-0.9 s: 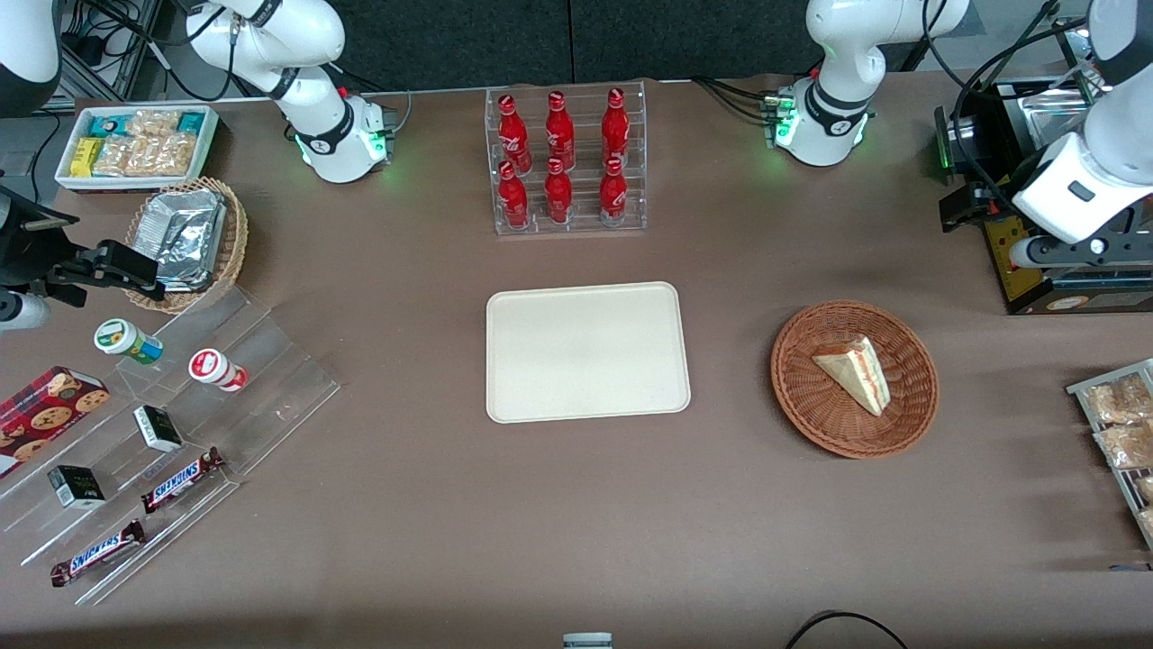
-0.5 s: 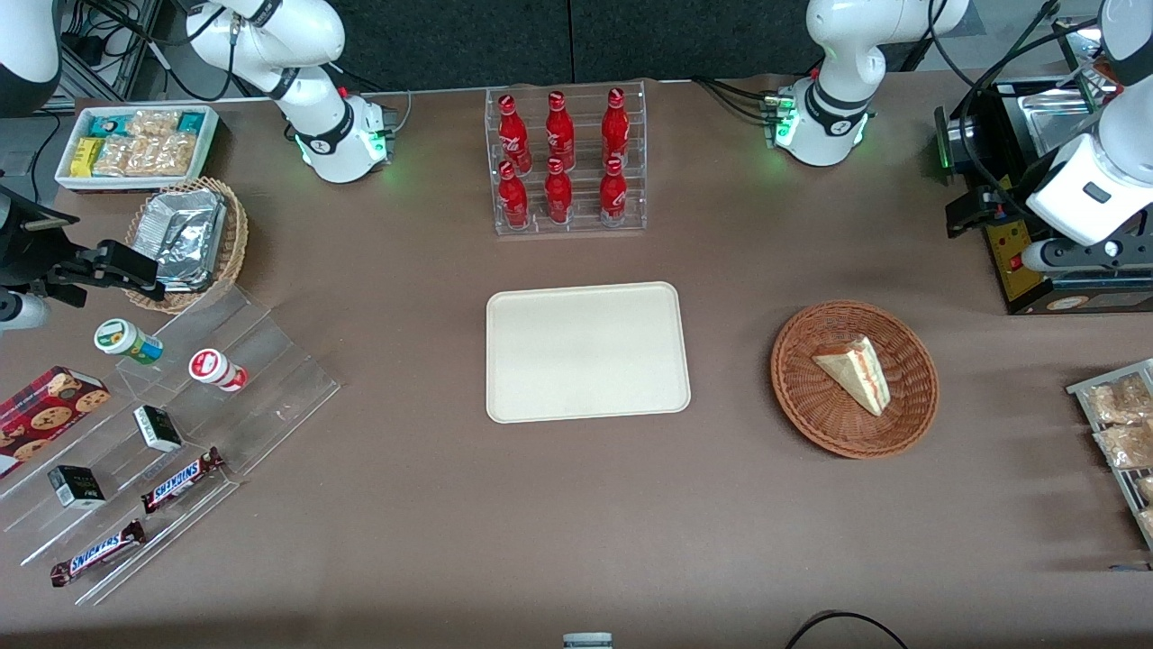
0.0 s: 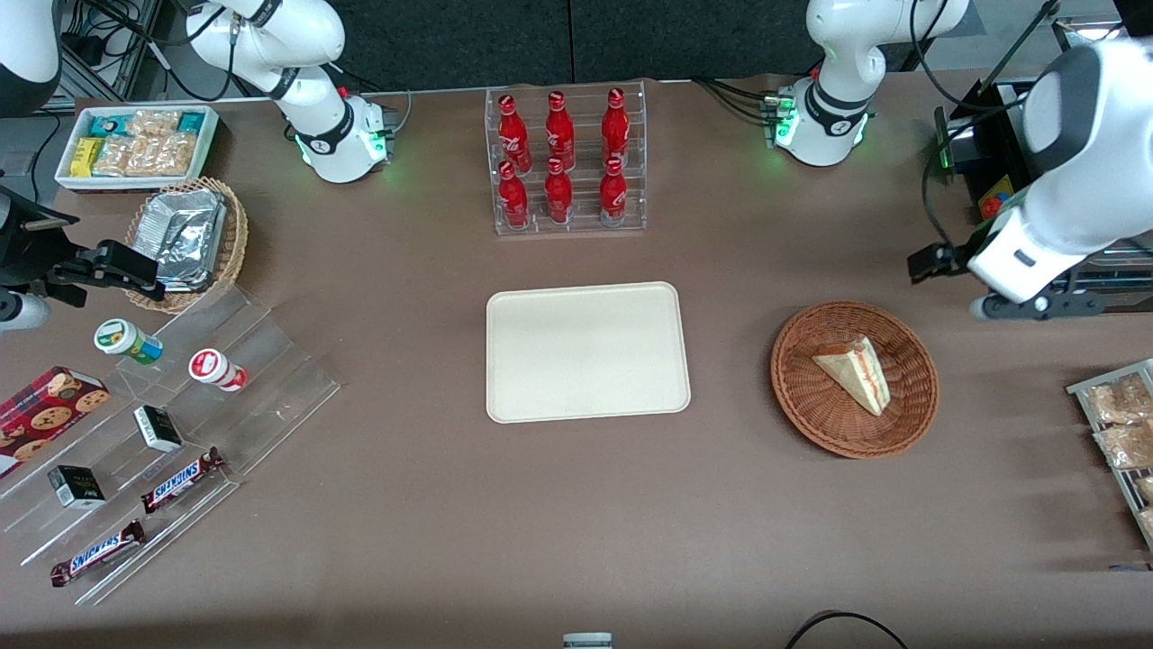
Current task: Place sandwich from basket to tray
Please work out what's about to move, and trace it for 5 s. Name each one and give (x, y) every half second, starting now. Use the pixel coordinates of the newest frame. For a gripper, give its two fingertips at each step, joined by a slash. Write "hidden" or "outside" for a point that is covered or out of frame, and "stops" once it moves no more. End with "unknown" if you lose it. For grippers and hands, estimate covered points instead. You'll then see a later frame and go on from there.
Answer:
triangular sandwich: (856, 373) (856, 373) (856, 373) (856, 373) (856, 373) (856, 373) (860, 375) (840, 366) (766, 365) (676, 358) (607, 352)
gripper: (915, 279)/(979, 276) (889, 330)/(941, 312) (873, 351)/(915, 323) (853, 364)/(893, 336) (843, 366)/(882, 339) (839, 369)/(868, 348) (849, 362)/(860, 354) (840, 351)/(847, 347) (755, 338)/(764, 335) (652, 324)/(661, 323) (602, 324)/(610, 324)

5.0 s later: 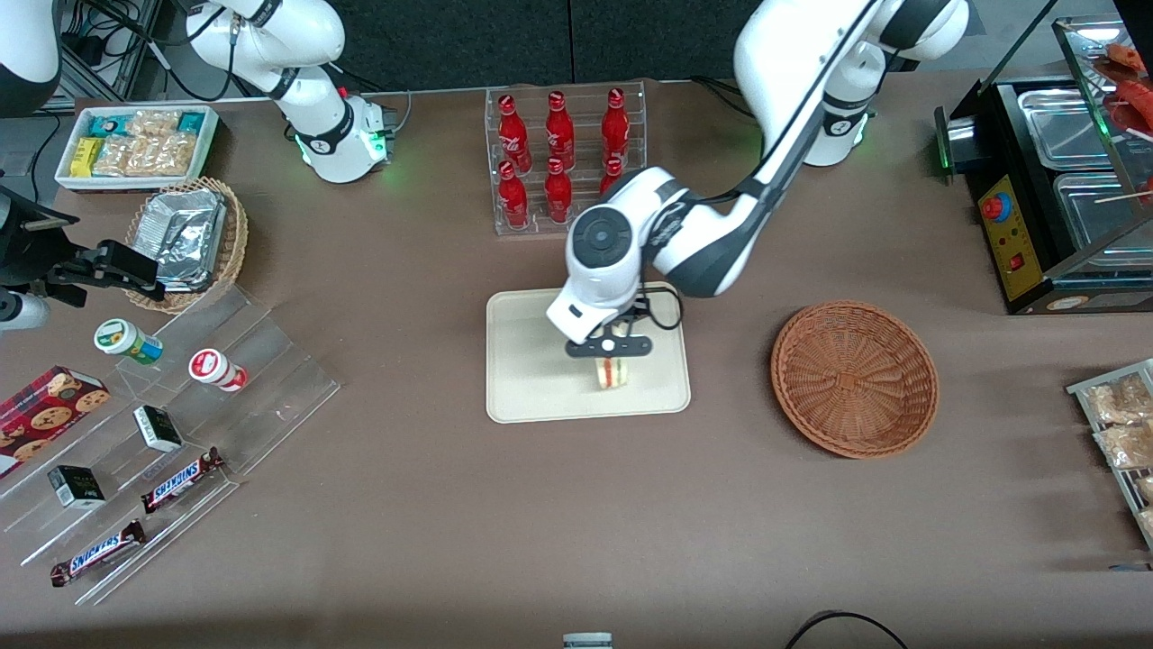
triangular sandwich: (609, 353) (584, 339) (580, 343) stops
gripper: (605, 325)/(613, 325) (583, 314)/(590, 314) (576, 321)/(584, 321) (578, 326)/(586, 327) (576, 328)/(590, 329) (559, 329)/(604, 330) (562, 333)/(611, 332) (629, 370)/(681, 360) (715, 373)/(771, 362) (822, 345)/(884, 343) (885, 284)/(952, 280)

